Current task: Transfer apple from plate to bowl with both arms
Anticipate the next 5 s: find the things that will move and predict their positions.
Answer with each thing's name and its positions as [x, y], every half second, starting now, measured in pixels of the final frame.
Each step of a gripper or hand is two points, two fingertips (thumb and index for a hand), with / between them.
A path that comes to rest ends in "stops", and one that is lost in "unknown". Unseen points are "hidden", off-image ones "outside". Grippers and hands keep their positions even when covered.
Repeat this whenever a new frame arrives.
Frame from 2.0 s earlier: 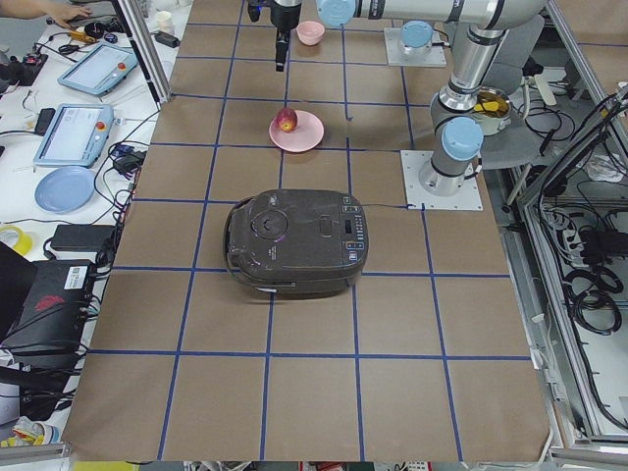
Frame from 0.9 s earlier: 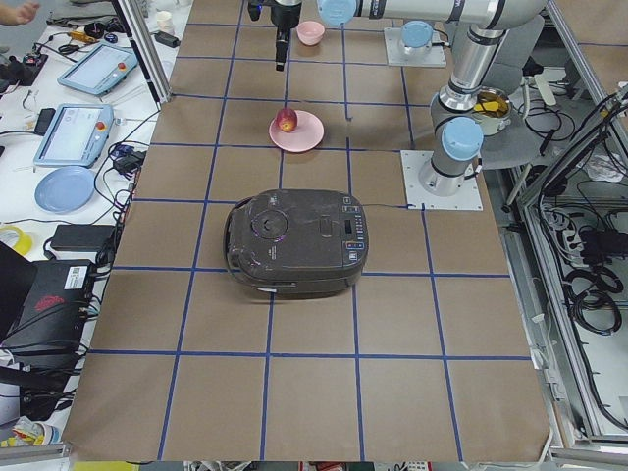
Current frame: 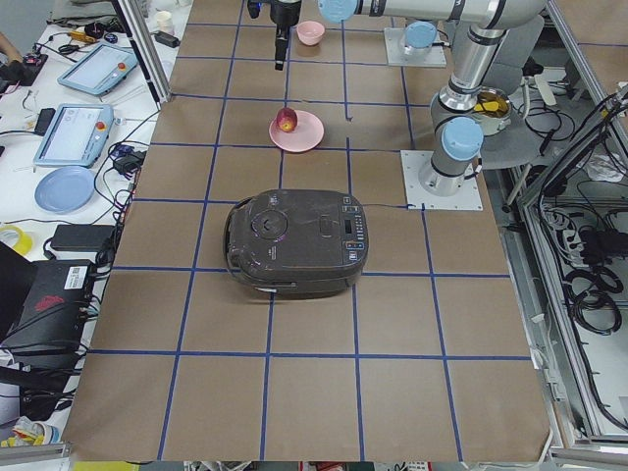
robot's left gripper: [279, 71]/[281, 53] [281, 71]/[281, 52] [281, 71]/[281, 52] [276, 82]/[277, 63] [272, 103]/[272, 85] [280, 117]/[279, 100] [282, 124]/[281, 108] stops
robot's right gripper: outside outside outside outside outside outside [310, 20]/[308, 11] [311, 31]/[309, 22] [312, 33]/[311, 30] [310, 30]/[310, 30] [304, 44]/[304, 43]

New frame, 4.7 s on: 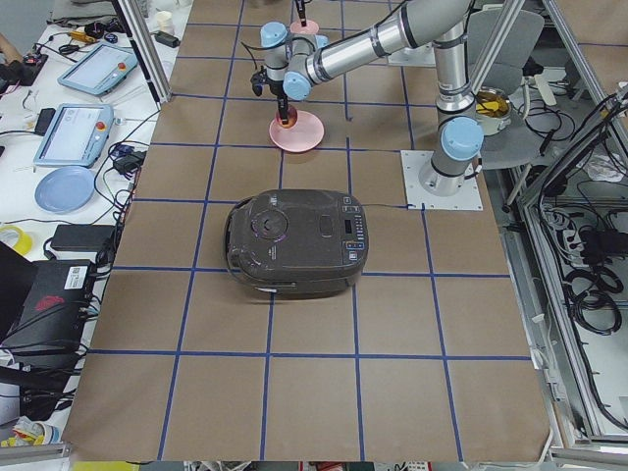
red apple: [286, 117] [283, 116] [281, 115] [281, 111] [284, 99] [292, 75] [308, 60] [310, 58] [305, 61] [305, 67] [309, 71]
pink bowl: [304, 31] hidden hidden hidden hidden [304, 73] stops
human hand: outside outside outside outside outside [40, 24]/[50, 18] [60, 25]/[70, 18] [72, 25]/[80, 17] [78, 25]/[85, 14] [73, 22]/[81, 14] [69, 21]/[77, 15]
robot's left gripper: [285, 125]/[285, 112] [281, 125]/[280, 113] [279, 124]/[279, 111] [280, 121]/[279, 108] [283, 111]/[282, 98] [291, 85]/[289, 72] [309, 67]/[306, 54] [311, 67]/[308, 54] [306, 70]/[303, 57] stops
robot's right gripper: [307, 32]/[307, 32] [305, 55]/[305, 54] [305, 66]/[306, 65] [309, 68]/[309, 67] [306, 61]/[307, 54] [293, 14]/[297, 4] outside stops

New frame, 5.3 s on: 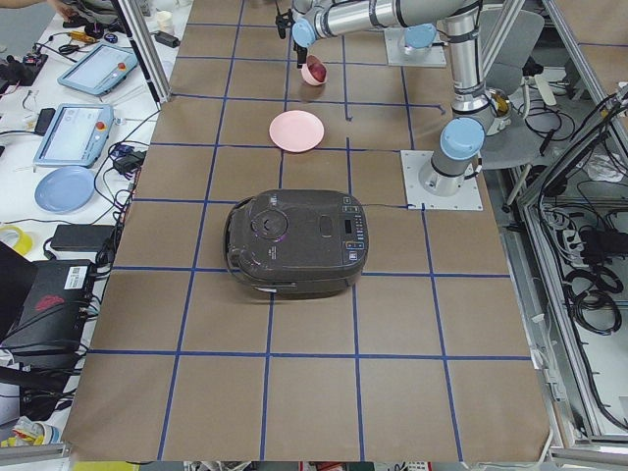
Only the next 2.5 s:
robot's left gripper: [299, 70]/[296, 54] [288, 71]/[285, 54] [278, 79]/[278, 61] [282, 82]/[284, 63] [282, 76]/[284, 56] [279, 74]/[281, 56]

